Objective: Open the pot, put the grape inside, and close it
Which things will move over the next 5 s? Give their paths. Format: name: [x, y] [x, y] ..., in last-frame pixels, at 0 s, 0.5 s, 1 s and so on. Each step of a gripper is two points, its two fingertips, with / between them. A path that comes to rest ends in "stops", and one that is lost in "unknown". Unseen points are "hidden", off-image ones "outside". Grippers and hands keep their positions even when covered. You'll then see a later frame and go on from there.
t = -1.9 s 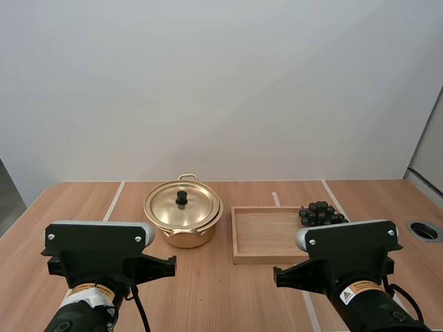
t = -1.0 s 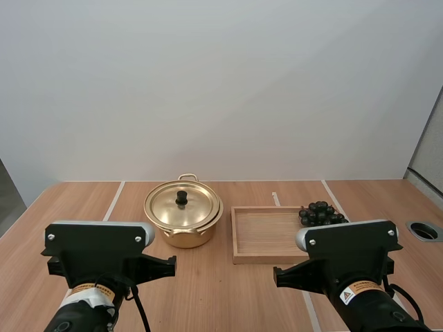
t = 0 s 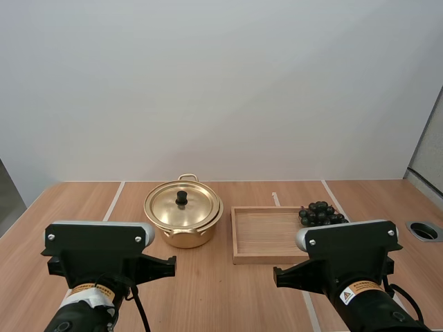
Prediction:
robot's left gripper: [133, 233]/[133, 233] [133, 233]/[133, 233] [133, 233]/[133, 233] [133, 233]/[133, 233] [126, 204]/[126, 204] [109, 140]/[109, 140] [120, 119]/[120, 119] [131, 123]/[131, 123] [129, 107]/[131, 107] [110, 96]/[150, 116] [133, 131]/[166, 148]
robot's right gripper: [312, 243]/[312, 243] [312, 243]/[312, 243] [312, 243]/[312, 243] [312, 243]/[312, 243] [317, 218]/[317, 218] [323, 141]/[323, 141] [311, 117]/[311, 117] [304, 128]/[304, 128] [314, 126]/[314, 126] [295, 122]/[334, 109] [297, 123]/[336, 108]

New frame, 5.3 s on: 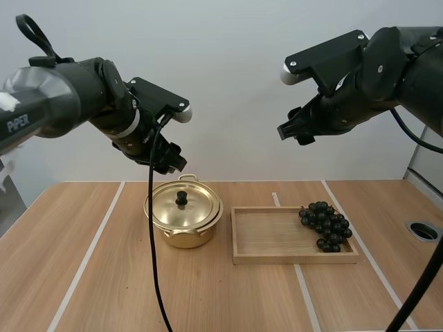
gold pot lid with black knob: [182, 205] [182, 205] [182, 205] [182, 205] [181, 205] [178, 174] [174, 144] [171, 113] [162, 77] [159, 70] [160, 70]
robot's left gripper: [144, 149]/[173, 165] [170, 157]/[196, 171] [173, 178]/[197, 190] [166, 185]/[191, 198] [168, 191]/[192, 203] [176, 194]/[187, 199] [176, 185]/[185, 190] [166, 99]/[178, 105] [154, 56]/[168, 64] [152, 52]/[166, 59] [152, 53]/[166, 60]
robot's right gripper: [295, 129]/[333, 115] [295, 134]/[331, 120] [295, 134]/[331, 120] [295, 134]/[331, 120] [295, 134]/[331, 120] [295, 134]/[331, 120] [295, 134]/[331, 120] [294, 152]/[327, 140] [305, 171]/[337, 161] [301, 189]/[331, 180] [315, 205]/[344, 197]

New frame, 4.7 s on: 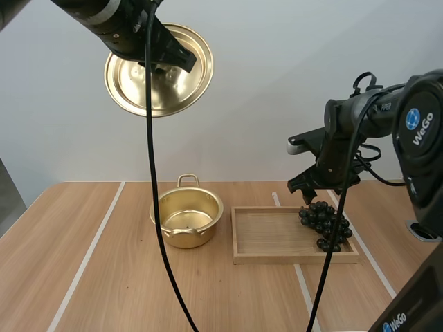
gold pot lid with black knob: [159, 70] [161, 70] [163, 69] [165, 69] [165, 69] [165, 68] [167, 64] [155, 3] hidden hidden hidden
bunch of dark grapes: [326, 224] [326, 224] [326, 225] [327, 225] [324, 225] [325, 223] [332, 196] [311, 149] [264, 139] [210, 157] [190, 178]
robot's left gripper: [152, 53]/[166, 60] [152, 53]/[166, 60] [157, 53]/[172, 59] [157, 53]/[172, 59] [157, 53]/[172, 59] [157, 51]/[172, 58] [159, 47]/[173, 53] outside outside outside outside
robot's right gripper: [306, 198]/[336, 189] [313, 209]/[342, 201] [308, 213]/[336, 206] [307, 222]/[334, 215] [310, 223]/[327, 219] [310, 218]/[327, 215] [317, 186]/[334, 183] [301, 134]/[318, 132] [242, 122]/[257, 120] [187, 138]/[202, 134] [172, 170]/[186, 164]

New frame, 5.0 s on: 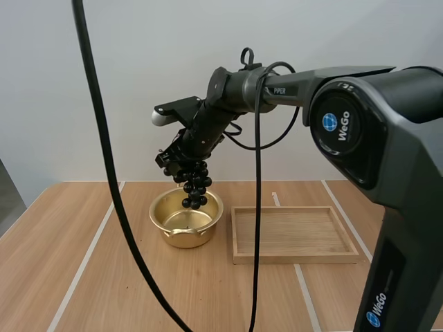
bunch of dark grapes: [190, 178] [190, 184] [188, 195] [189, 200] [189, 205] [189, 210] stops
robot's right gripper: [172, 170]/[186, 164] [173, 176]/[186, 169] [172, 188]/[185, 182] [174, 202]/[185, 195] [174, 208]/[186, 202] [178, 215]/[189, 208] [179, 222]/[190, 216] [179, 223]/[190, 217] [175, 226]/[193, 216] [173, 222]/[193, 211] [173, 221]/[192, 211]

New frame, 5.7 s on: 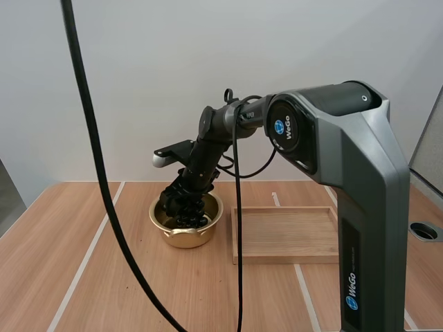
gold pot lid with black knob: hidden hidden hidden hidden hidden hidden hidden [156, 10] [167, 66] [176, 129] [179, 159]
robot's left gripper: outside outside outside outside outside outside outside outside [161, 65]/[175, 70] [170, 123]/[182, 127] [174, 156]/[184, 160]
robot's right gripper: [171, 212]/[191, 201] [170, 202]/[191, 190] [176, 196]/[185, 191] [177, 210]/[187, 205] [175, 206]/[186, 201] [177, 175]/[188, 169] [235, 120]/[235, 120] [289, 90]/[289, 90] [310, 70]/[310, 70] [308, 76]/[308, 76] [308, 77]/[308, 77]

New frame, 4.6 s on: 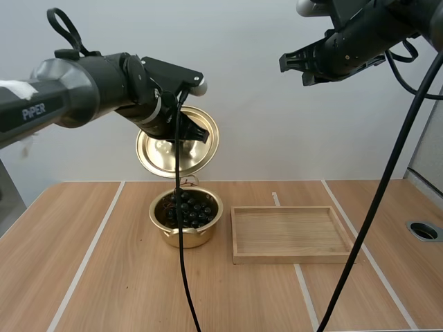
gold pot lid with black knob: [177, 142] [179, 164] [181, 186] [182, 198] [182, 203] [184, 205] stops
robot's left gripper: [172, 131]/[183, 135] [174, 160]/[185, 164] [177, 174]/[187, 177] [178, 186]/[188, 189] [179, 196]/[189, 199] [180, 194]/[190, 197] [183, 195]/[192, 198] [183, 195]/[193, 199] [174, 193]/[199, 202] [174, 183]/[200, 193] [171, 123]/[200, 134]

